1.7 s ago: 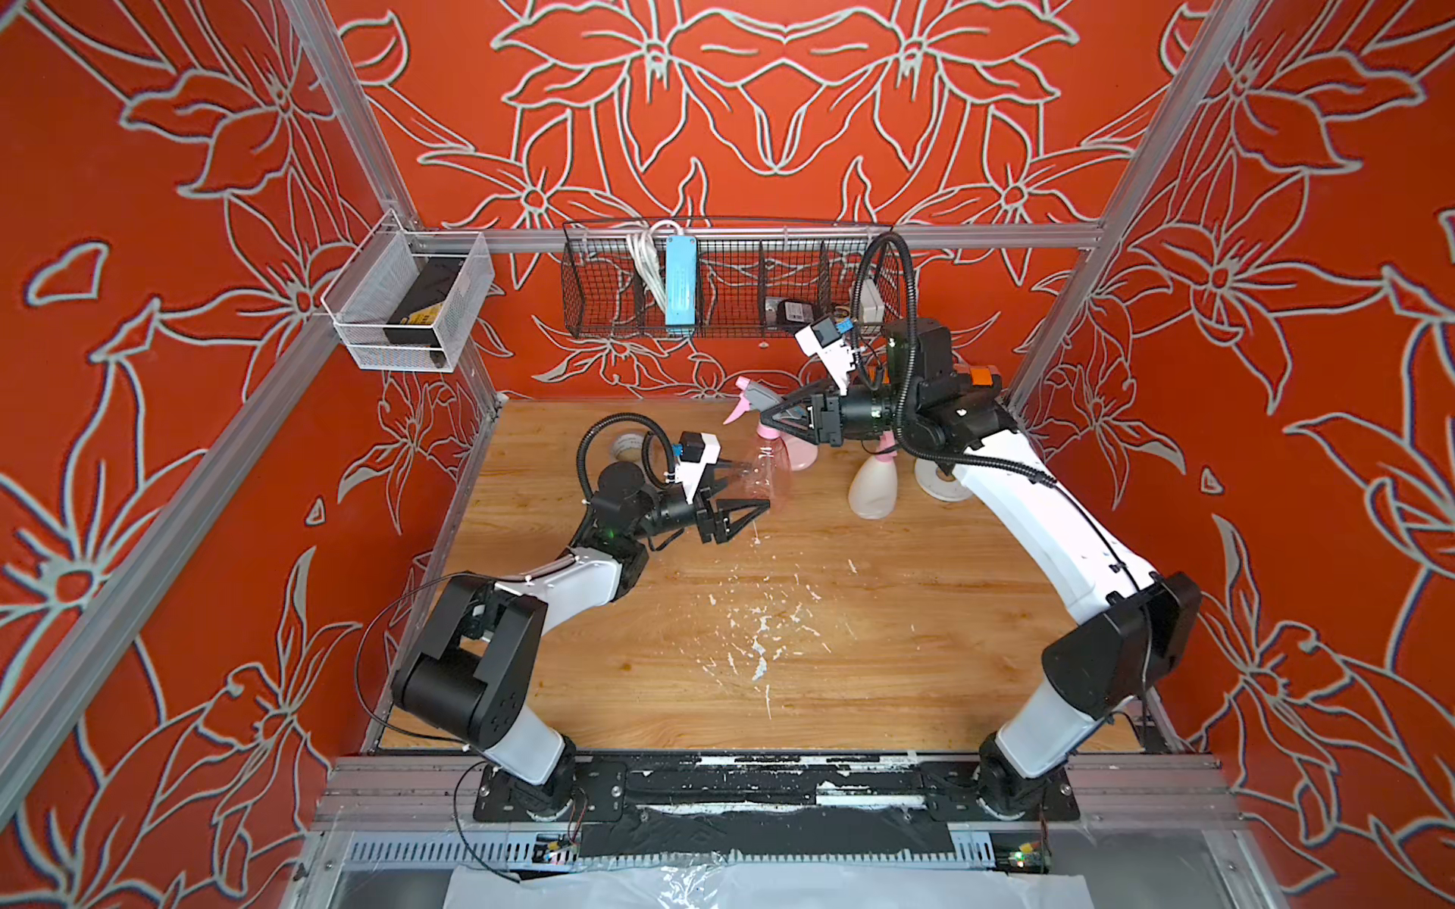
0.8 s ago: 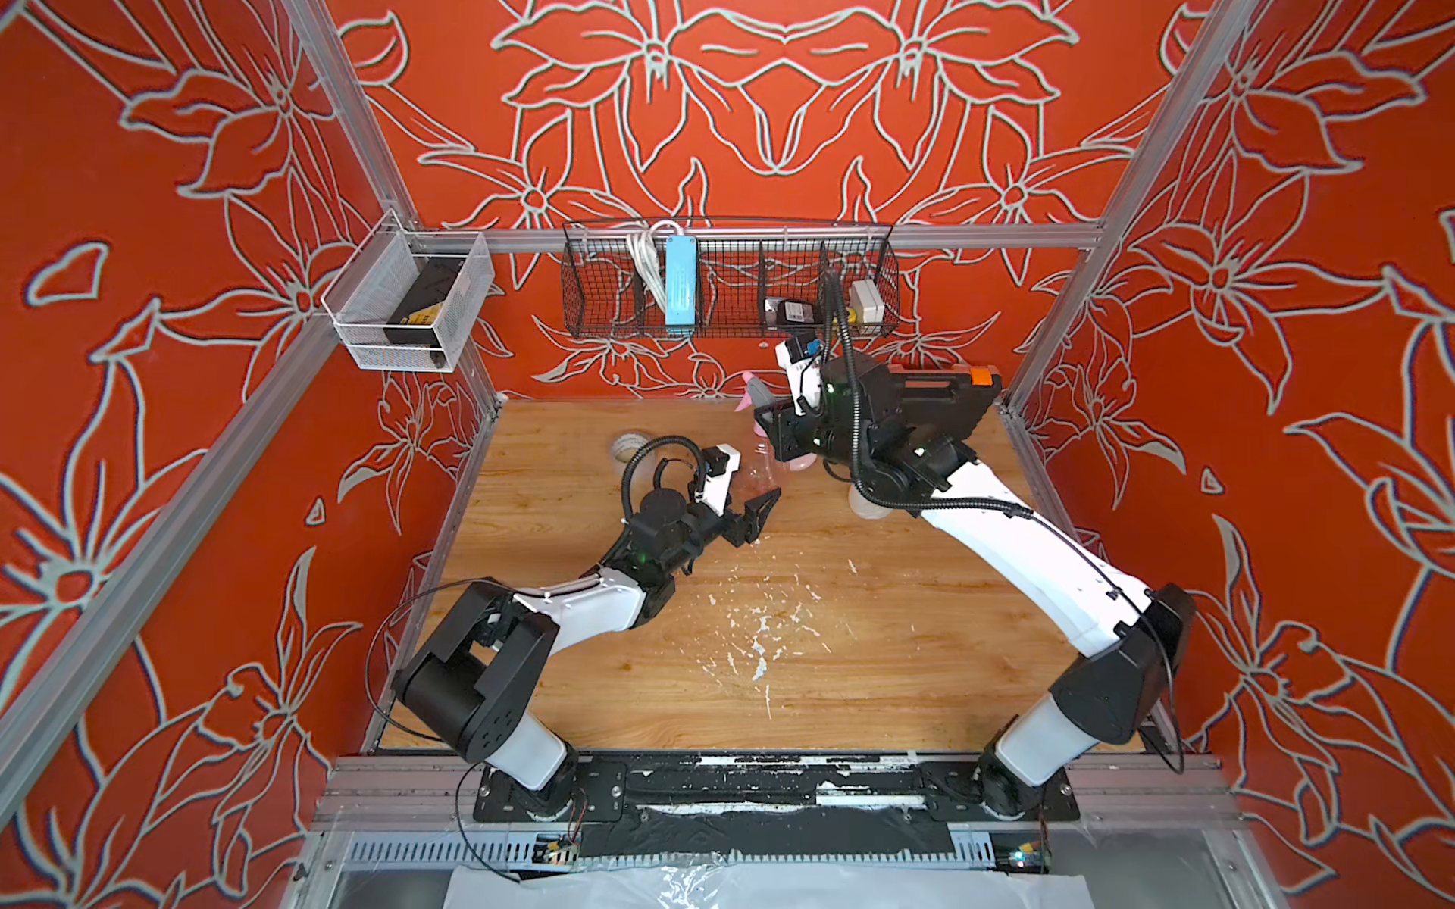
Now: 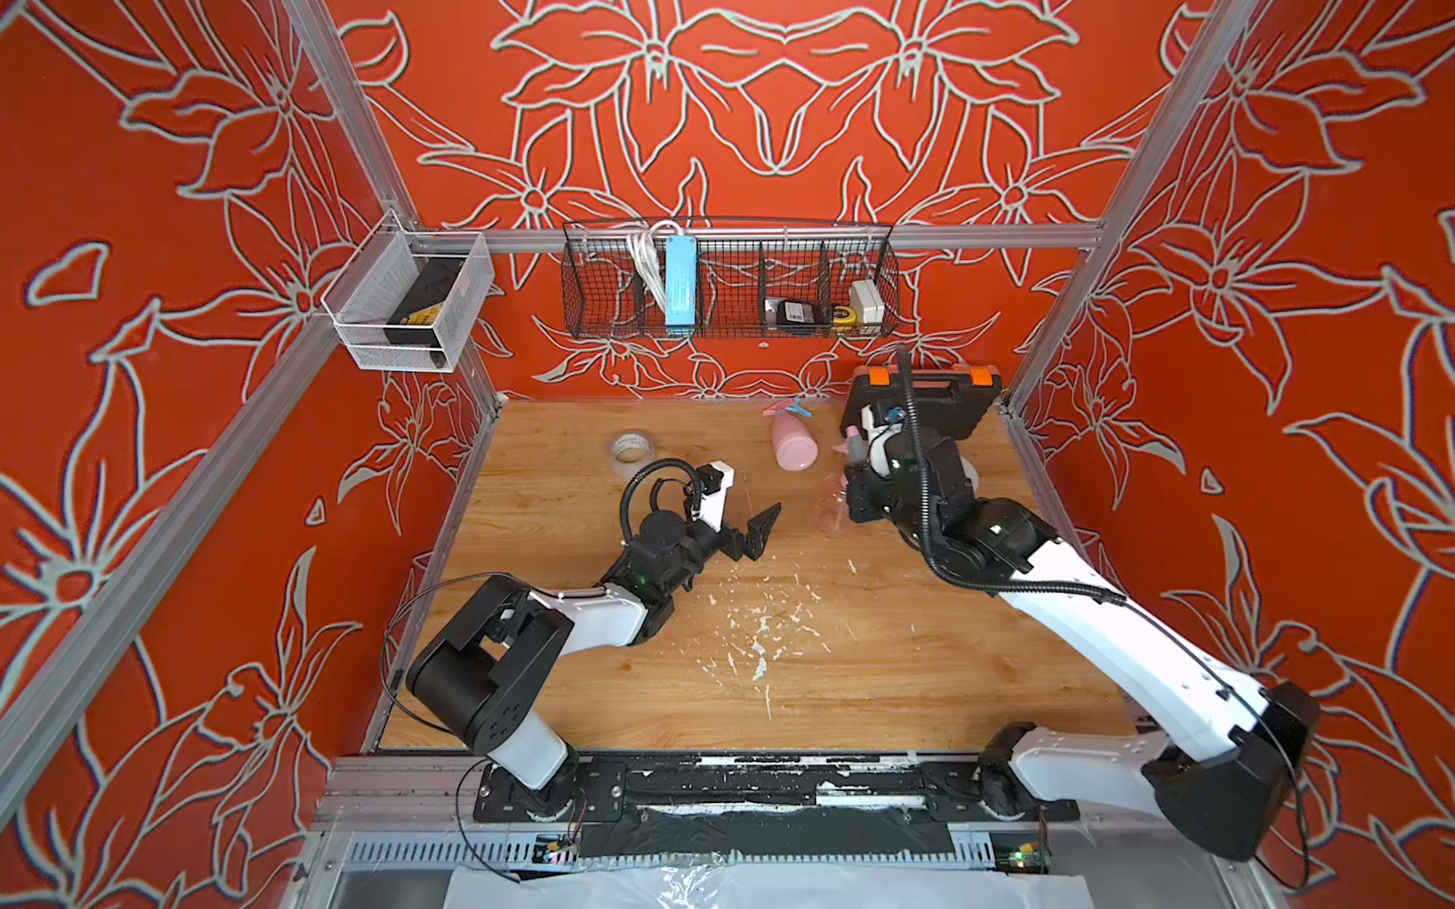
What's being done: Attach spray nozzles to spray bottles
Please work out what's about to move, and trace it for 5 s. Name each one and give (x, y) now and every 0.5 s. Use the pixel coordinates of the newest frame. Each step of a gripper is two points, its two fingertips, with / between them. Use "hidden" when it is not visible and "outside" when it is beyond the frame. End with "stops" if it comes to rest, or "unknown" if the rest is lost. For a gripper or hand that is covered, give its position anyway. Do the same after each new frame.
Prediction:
translucent pink spray bottle with grey nozzle: (841, 493) (923, 532) (950, 545) (950, 545) (950, 545) hidden hidden hidden hidden hidden (950, 545)
opaque pink spray bottle with pink and blue nozzle: (791, 439) (791, 439) (791, 439) (791, 439) (791, 439) (791, 439) (788, 441) (783, 454) (783, 488) stops
left gripper: (782, 504)/(732, 482) (751, 482)/(701, 470) (718, 470)/(671, 464) (686, 473)/(647, 462) (667, 474)/(633, 461) (667, 473)/(634, 461) (666, 472)/(634, 461) (666, 470)/(634, 461) (669, 467)/(640, 458) (673, 459)/(646, 451) (687, 438)/(663, 433)
right gripper: (846, 477)/(862, 464) (919, 510)/(940, 498) (943, 520)/(968, 507) (841, 475)/(855, 451) (773, 431)/(787, 409) (762, 413)/(788, 404) (760, 433)/(789, 425) (762, 462)/(790, 452) (757, 485)/(788, 476) (751, 502)/(782, 489) (756, 519)/(783, 498)

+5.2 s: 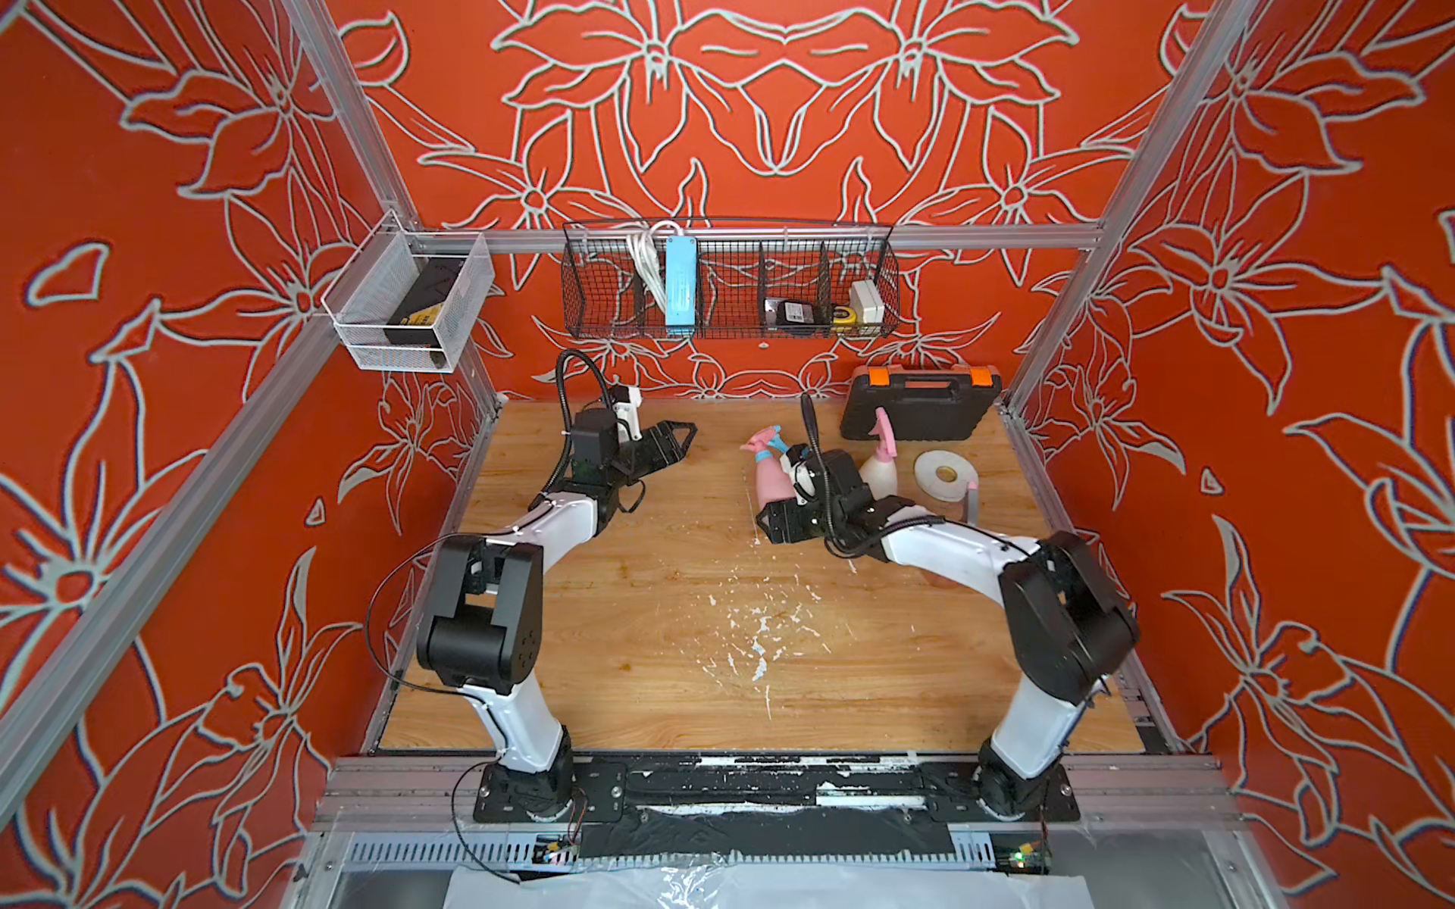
translucent pink spray bottle with grey nozzle: (950, 545) (950, 545) (950, 545) (950, 545) (950, 545) (950, 545) (943, 544) (884, 525) (812, 464) (798, 466) (798, 466)
opaque pink spray bottle with pink and blue nozzle: (773, 479) (747, 466) (732, 485) (745, 506) (753, 523) stops
left gripper: (696, 427)/(673, 423) (718, 432)/(702, 423) (721, 438)/(714, 426) (739, 467)/(732, 450) (760, 504)/(741, 480) (769, 501)/(743, 485) (769, 492)/(740, 480) (750, 461)/(712, 454) (671, 464)/(621, 461) (639, 493)/(571, 500) (629, 504)/(561, 509)
right gripper: (759, 525)/(784, 500) (736, 512)/(767, 488) (725, 529)/(758, 502) (786, 527)/(812, 508) (943, 514)/(964, 494) (943, 519)/(966, 503) (942, 520)/(965, 503) (896, 507)/(914, 489) (807, 439)/(825, 430) (784, 434)/(807, 427) (782, 434)/(809, 427)

